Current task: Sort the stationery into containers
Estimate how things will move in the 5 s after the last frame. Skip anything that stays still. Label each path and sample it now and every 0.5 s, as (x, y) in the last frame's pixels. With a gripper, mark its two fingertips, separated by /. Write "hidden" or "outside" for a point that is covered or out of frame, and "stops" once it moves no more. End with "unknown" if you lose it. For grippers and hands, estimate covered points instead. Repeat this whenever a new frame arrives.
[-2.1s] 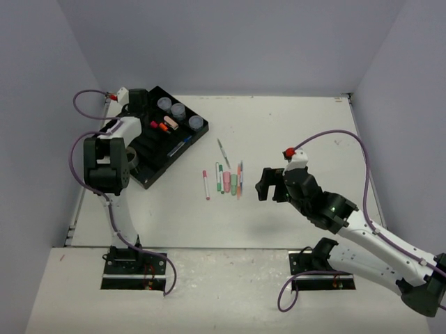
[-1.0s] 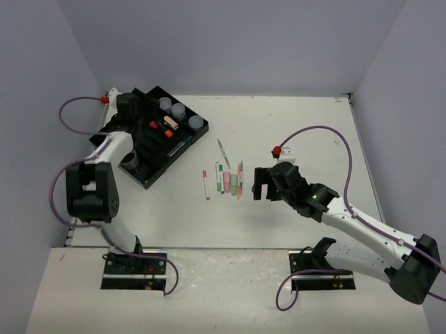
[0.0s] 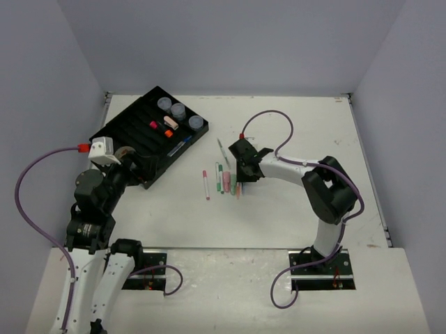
blue pen: (242, 178) (238, 175) (233, 173) (226, 170) (210, 163) (160, 131) (145, 129) (149, 130) (153, 131) stops
robot's left gripper: (133, 159)/(156, 156) (134, 162)/(157, 160) (159, 162)/(178, 162) (219, 170)/(221, 181) (222, 154)/(222, 154) (150, 117)/(151, 117) (138, 121)/(138, 120) (147, 128)/(148, 128) (144, 132)/(153, 123) (125, 124)/(142, 112) (125, 146)/(147, 140)
robot's right gripper: (241, 180)/(246, 180) (242, 180)/(245, 180) (251, 174)/(251, 174) (222, 188)/(222, 187) (219, 192)/(228, 182) (240, 185)/(258, 181) (243, 187)/(263, 183) (243, 187)/(263, 183) (241, 190)/(262, 186) (233, 160)/(243, 159) (226, 159)/(233, 157)

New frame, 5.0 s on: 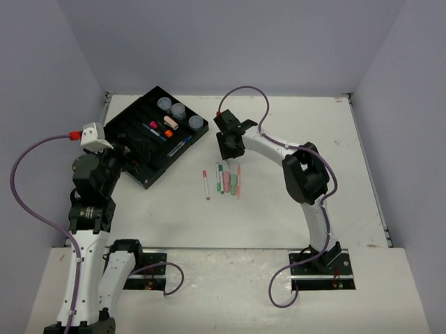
grey-green pen: (224, 153) (216, 155) (207, 158) (198, 160) (188, 163) (171, 139) (152, 117) (146, 129) (149, 129) (149, 134) (150, 135)
robot's left gripper: (125, 146)/(147, 140) (130, 152)/(152, 146) (131, 152)/(154, 148) (160, 155)/(176, 157) (190, 156)/(195, 170) (188, 155)/(188, 155) (137, 112)/(137, 112) (142, 125)/(142, 125) (152, 128)/(152, 128) (150, 130)/(158, 119) (143, 122)/(160, 114)
robot's right gripper: (226, 159)/(233, 157) (224, 164)/(230, 162) (227, 166)/(229, 166) (230, 160)/(232, 160) (203, 180)/(204, 179) (196, 188)/(203, 173) (231, 169)/(252, 165) (236, 170)/(257, 168) (236, 171)/(256, 169) (235, 172)/(255, 170) (242, 179)/(256, 179)

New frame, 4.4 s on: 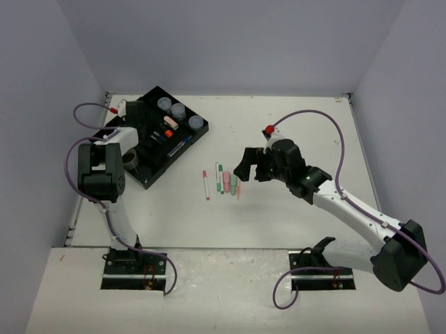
orange pen: (238, 182) (238, 182) (238, 182) (240, 182) (243, 185) (239, 176) (225, 180) (225, 180) (160, 135) (145, 125) (152, 133)
robot's left gripper: (151, 132)/(158, 124) (147, 113)/(164, 101) (141, 147)/(162, 141) (140, 150)/(163, 146) (142, 150)/(164, 147) (183, 163)/(196, 164) (219, 168)/(220, 179) (228, 170)/(228, 170) (151, 119)/(151, 119) (135, 116)/(135, 116) (142, 131)/(147, 125)
robot's right gripper: (235, 171)/(256, 169) (239, 176)/(257, 177) (240, 183)/(249, 183) (238, 185)/(245, 185) (241, 186)/(243, 186) (240, 181)/(240, 181) (227, 187)/(227, 187) (225, 191)/(229, 183) (251, 170)/(272, 166) (250, 175)/(271, 171) (248, 177)/(269, 173)

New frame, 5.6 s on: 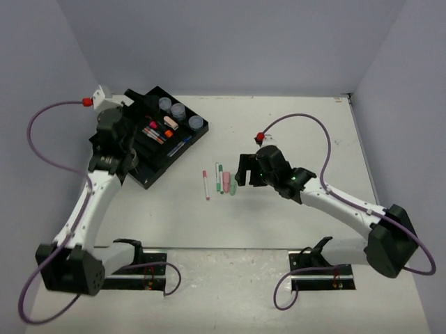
pastel green highlighter: (233, 184) (233, 184) (236, 184) (233, 180) (230, 176) (227, 173) (216, 165) (153, 135) (144, 135) (149, 139) (150, 140)
robot's left gripper: (139, 112)/(155, 97) (131, 147)/(152, 138) (133, 153)/(156, 147) (170, 165)/(187, 162) (209, 170)/(220, 171) (222, 172)/(226, 173) (224, 161)/(225, 161) (143, 129)/(145, 127) (143, 135)/(144, 134) (145, 140)/(150, 135) (135, 121)/(147, 111)
robot's right gripper: (236, 177)/(256, 175) (231, 185)/(240, 185) (235, 188)/(239, 188) (239, 189)/(244, 189) (226, 182)/(231, 181) (224, 180)/(228, 179) (217, 182)/(237, 175) (239, 177)/(261, 175) (236, 181)/(257, 178) (234, 184)/(255, 180) (222, 170)/(241, 169)

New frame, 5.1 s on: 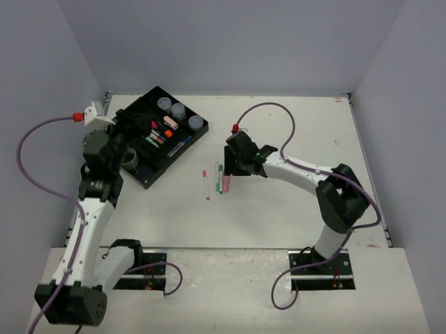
pastel pink highlighter: (226, 182) (225, 181) (224, 181) (225, 181) (227, 181) (224, 176) (220, 170) (217, 165) (213, 160) (180, 144) (145, 134)
robot's left gripper: (135, 123)/(150, 115) (130, 146)/(148, 139) (134, 151)/(153, 145) (134, 151)/(154, 146) (136, 153)/(156, 148) (143, 154)/(164, 150) (187, 168)/(200, 169) (219, 170)/(223, 172) (227, 171)/(227, 171) (161, 138)/(161, 138) (139, 131)/(139, 131)
robot's right gripper: (226, 172)/(237, 172) (228, 185)/(237, 185) (225, 185)/(235, 185) (220, 180)/(230, 181) (224, 182)/(233, 182) (227, 183)/(234, 183) (233, 183)/(237, 183) (223, 182)/(226, 181) (223, 181)/(226, 179) (231, 184)/(254, 180) (239, 183)/(262, 180)

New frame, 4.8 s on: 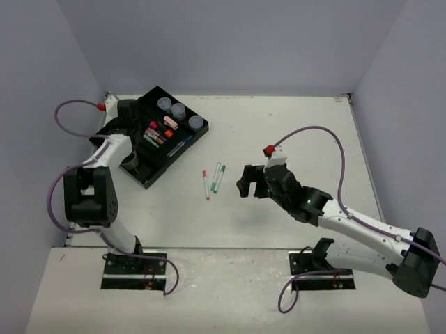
pastel pink highlighter: (145, 129) (145, 139) (148, 142) stops
white marker with green cap and end: (220, 179) (220, 179) (220, 179) (220, 179) (220, 179) (220, 179) (226, 182) (232, 185) (225, 179) (220, 168) (175, 149)
robot's left gripper: (142, 124)/(143, 124) (141, 137)/(142, 137) (143, 140)/(147, 134) (130, 128)/(144, 112) (121, 145)/(144, 138) (130, 161)/(153, 155) (132, 160)/(154, 156) (149, 158)/(168, 157) (205, 164)/(213, 171) (227, 174)/(227, 175) (185, 131)/(186, 131)
robot's right gripper: (238, 183)/(261, 180) (239, 184)/(262, 181) (239, 185)/(261, 182) (233, 188)/(256, 185) (218, 179)/(229, 179) (217, 181)/(225, 181) (219, 184)/(225, 184) (234, 190)/(236, 190) (226, 183)/(228, 183) (221, 184)/(223, 183) (229, 181)/(250, 176)

